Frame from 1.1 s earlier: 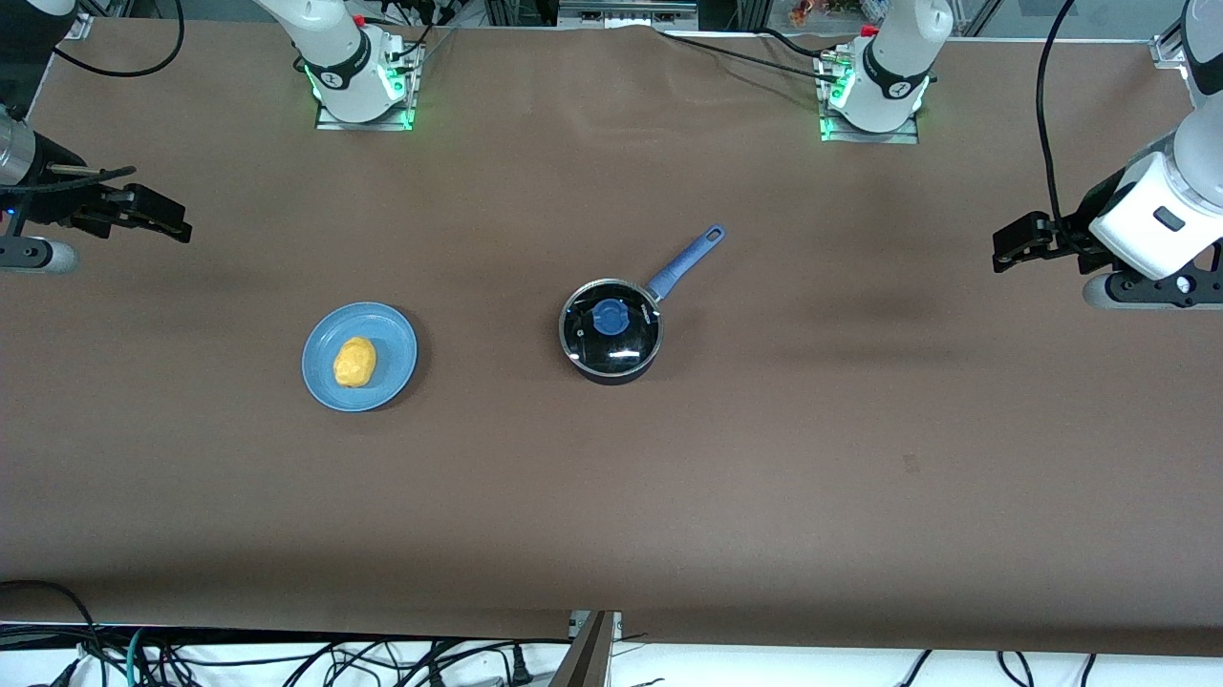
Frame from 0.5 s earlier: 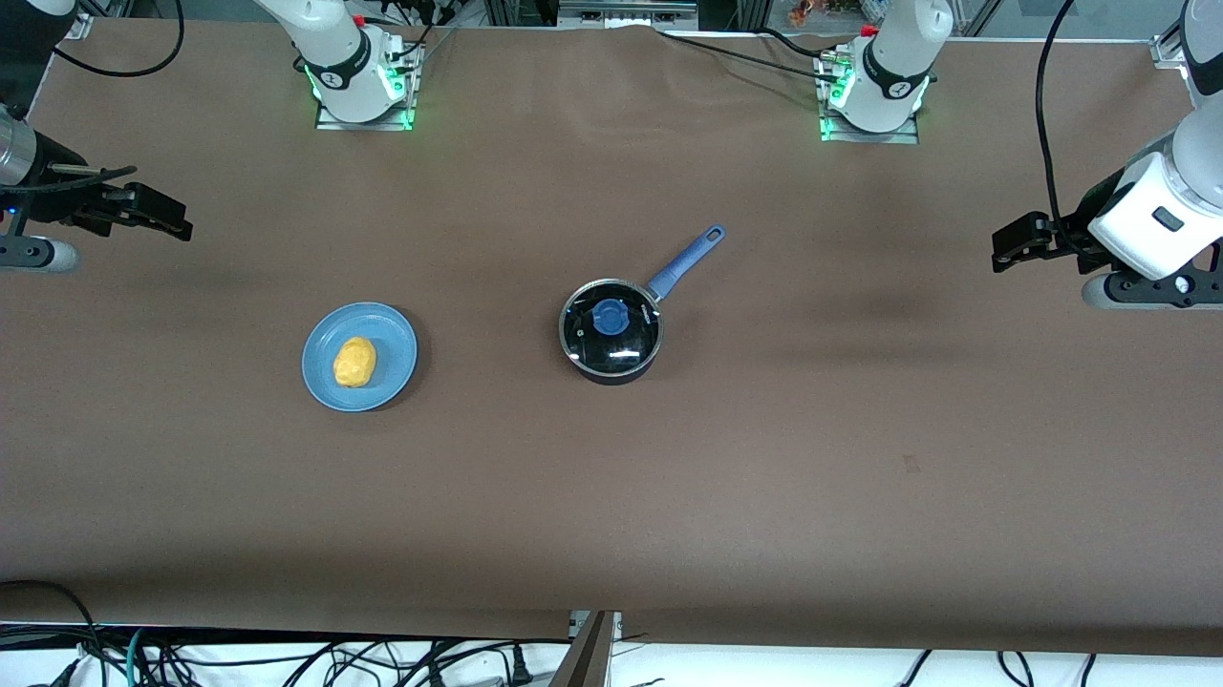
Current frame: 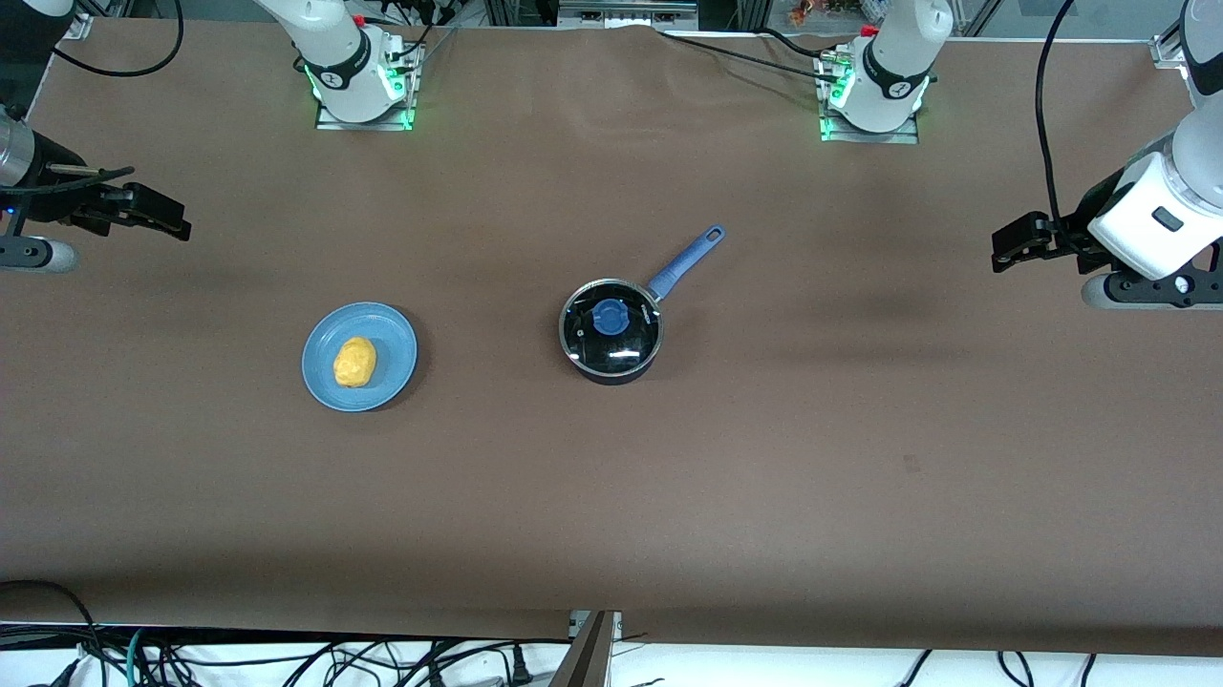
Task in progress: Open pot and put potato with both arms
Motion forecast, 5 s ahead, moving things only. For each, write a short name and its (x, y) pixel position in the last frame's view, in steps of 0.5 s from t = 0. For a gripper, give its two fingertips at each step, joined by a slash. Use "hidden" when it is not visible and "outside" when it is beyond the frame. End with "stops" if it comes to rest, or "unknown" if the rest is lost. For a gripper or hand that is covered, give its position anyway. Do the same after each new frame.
glass lid with blue knob: (611, 328) (611, 328) (611, 328) (611, 328) (611, 328) (611, 328) (611, 328) (611, 327) (606, 326) (648, 341) (749, 372)
robot's left gripper: (996, 265)/(1075, 266) (996, 265)/(1075, 266) (991, 264)/(1070, 265) (895, 275)/(968, 268) (649, 336)/(706, 322) (575, 327)/(628, 313) (582, 334)/(635, 322) (586, 333)/(632, 323) (589, 327)/(625, 319) (590, 319)/(622, 312) (696, 366)/(732, 366)
robot's right gripper: (112, 228)/(185, 233) (115, 228)/(187, 232) (115, 228)/(187, 232) (115, 227)/(187, 232) (115, 227)/(187, 232) (116, 225)/(188, 230) (116, 225)/(188, 229) (117, 224)/(189, 229) (118, 222)/(190, 227) (129, 229)/(200, 233) (229, 320)/(290, 323)

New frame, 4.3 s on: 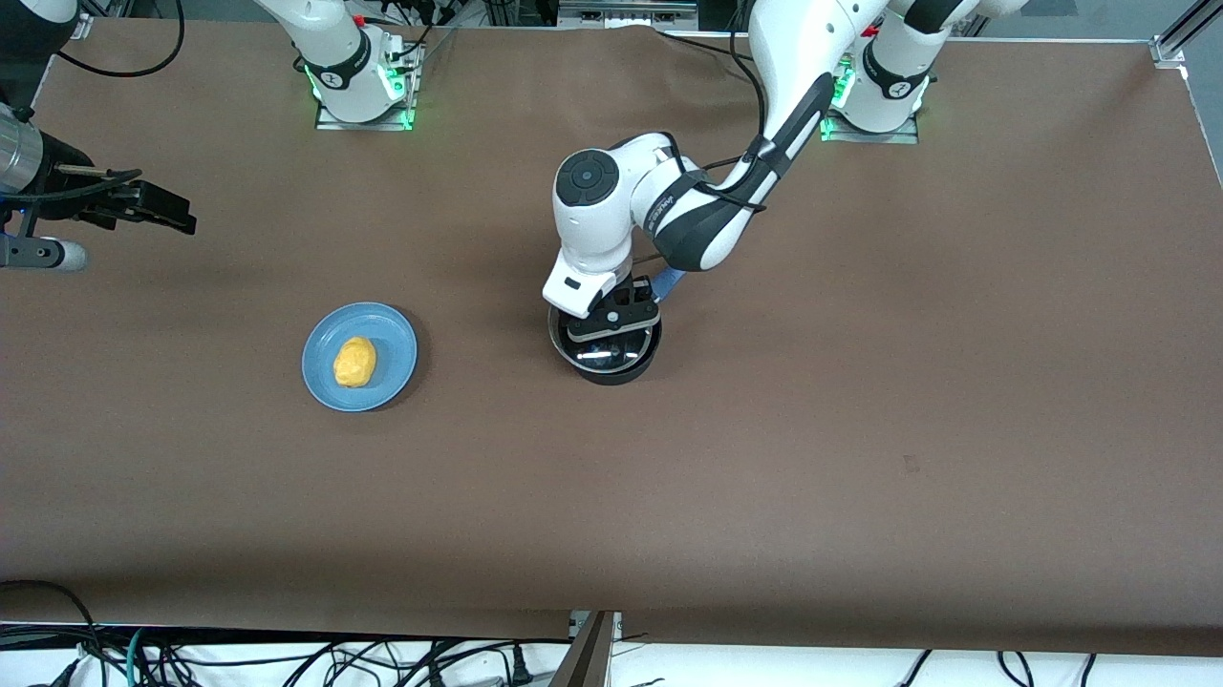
glass lid with blue knob: (602, 326) (703, 358) (805, 390) (899, 419) (890, 412) stops
yellow potato: (354, 361) (354, 361) (354, 361) (354, 361) (354, 361) (354, 354) (393, 331) (534, 319) (580, 319) (610, 322) (611, 324)
robot's left gripper: (589, 325)/(621, 317) (626, 331)/(661, 327) (800, 394)/(837, 399) (891, 415)/(926, 426) (878, 405)/(918, 417) (887, 381)/(944, 395) (948, 304)/(1019, 310) (1002, 262)/(1079, 264) (991, 261)/(1068, 261) stops
robot's right gripper: (118, 222)/(190, 227) (176, 278)/(242, 280) (277, 344)/(331, 346) (302, 356)/(353, 358) (325, 367)/(373, 367) (336, 367)/(369, 367) (367, 328)/(402, 335) (517, 311)/(548, 331) (590, 326)/(615, 347) (593, 320)/(622, 343) (580, 317)/(620, 348)

